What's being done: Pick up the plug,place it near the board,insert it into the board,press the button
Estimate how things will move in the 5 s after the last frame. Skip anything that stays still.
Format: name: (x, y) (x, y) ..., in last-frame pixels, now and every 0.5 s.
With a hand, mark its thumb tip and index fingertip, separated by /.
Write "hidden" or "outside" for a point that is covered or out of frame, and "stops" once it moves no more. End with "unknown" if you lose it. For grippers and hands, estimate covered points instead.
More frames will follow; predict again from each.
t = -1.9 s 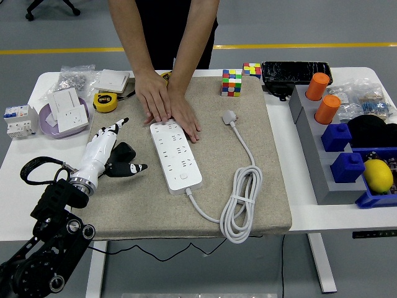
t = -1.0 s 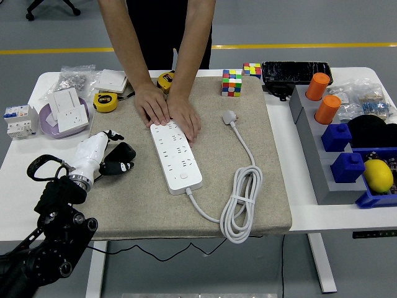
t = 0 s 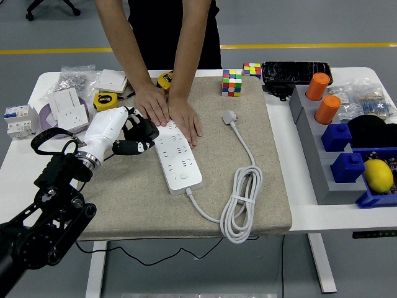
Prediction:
black power adapter plug: (143, 132) (158, 142) (159, 148) (157, 149) (156, 149) (155, 150) (155, 151) (154, 153) stops
white and black robot hand: (153, 143)/(142, 122) (166, 154)/(162, 128) (167, 161)/(164, 135) (165, 161)/(162, 136) (164, 161)/(161, 136) (163, 162)/(160, 137) (163, 163)/(160, 138) (163, 164)/(160, 139) stops

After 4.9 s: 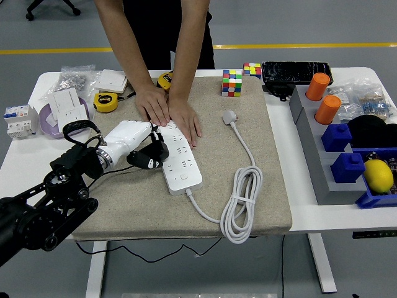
white and black robot hand: (161, 164)/(163, 140) (161, 164)/(163, 140) (153, 123)/(151, 115) (141, 111)/(138, 109) (143, 131)/(140, 128) (158, 146)/(154, 142) (169, 149)/(163, 143) (181, 153)/(173, 143) (190, 152)/(179, 136) (186, 160)/(169, 139) (187, 171)/(167, 145)

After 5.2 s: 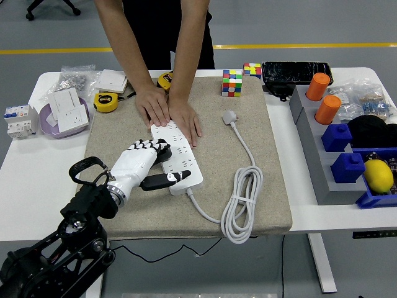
white and black robot hand: (190, 173)/(169, 146) (194, 177)/(174, 149) (198, 177)/(179, 148) (204, 174)/(185, 143) (204, 179)/(190, 147) (194, 186)/(195, 163) (185, 191)/(193, 171) (179, 192)/(187, 174) (177, 193)/(186, 177) (176, 191)/(186, 175) (175, 167)/(183, 152)

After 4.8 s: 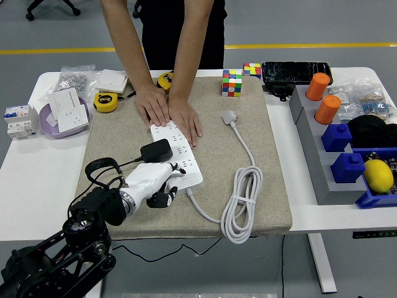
white and black robot hand: (176, 188)/(185, 173) (175, 135)/(181, 122) (185, 157)/(174, 119) (183, 182)/(181, 148) (179, 193)/(188, 170) (175, 195)/(184, 175) (177, 194)/(185, 175) (179, 194)/(187, 175) (178, 194)/(187, 176) (176, 194)/(186, 177) (175, 191)/(185, 173)

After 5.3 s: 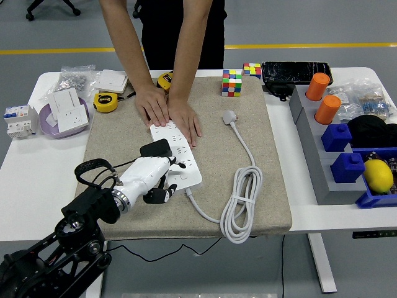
white and black robot hand: (176, 186)/(185, 167) (166, 144)/(165, 119) (172, 148)/(159, 114) (174, 162)/(161, 132) (167, 163)/(156, 140) (165, 161)/(154, 142) (166, 161)/(155, 142) (165, 163)/(154, 143) (168, 164)/(158, 144) (168, 163)/(160, 142) (169, 160)/(161, 139)

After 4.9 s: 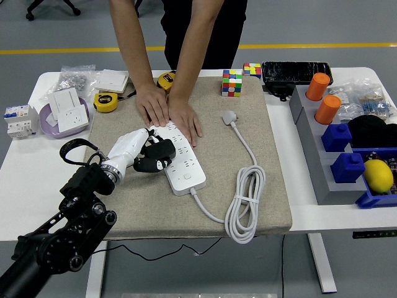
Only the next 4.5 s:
black power adapter plug: (159, 151) (159, 143) (131, 143) (138, 158) (138, 162) (138, 162) (138, 162) (128, 155) (126, 162) (125, 165)
white and black robot hand: (170, 161)/(161, 140) (167, 153)/(159, 132) (140, 153)/(130, 133) (152, 155)/(134, 128) (123, 110)/(103, 90) (77, 91)/(86, 81) (1, 92)/(16, 66) (0, 127)/(0, 103) (0, 118)/(0, 94) (0, 115)/(0, 91)
human hand on the left: (165, 109)/(167, 122) (165, 109)/(167, 122) (165, 109)/(168, 122) (165, 106)/(163, 122) (166, 106)/(164, 121) (166, 106)/(164, 121) (163, 90)/(160, 107) (140, 149)/(135, 162) (136, 126)/(137, 143) (136, 51)/(136, 63)
human hand on the right: (148, 130)/(192, 148) (148, 130)/(192, 148) (148, 130)/(192, 148) (148, 130)/(191, 148) (148, 130)/(191, 148) (148, 130)/(192, 147) (149, 130)/(192, 147) (149, 130)/(192, 147) (148, 130)/(192, 147) (160, 90)/(185, 105)

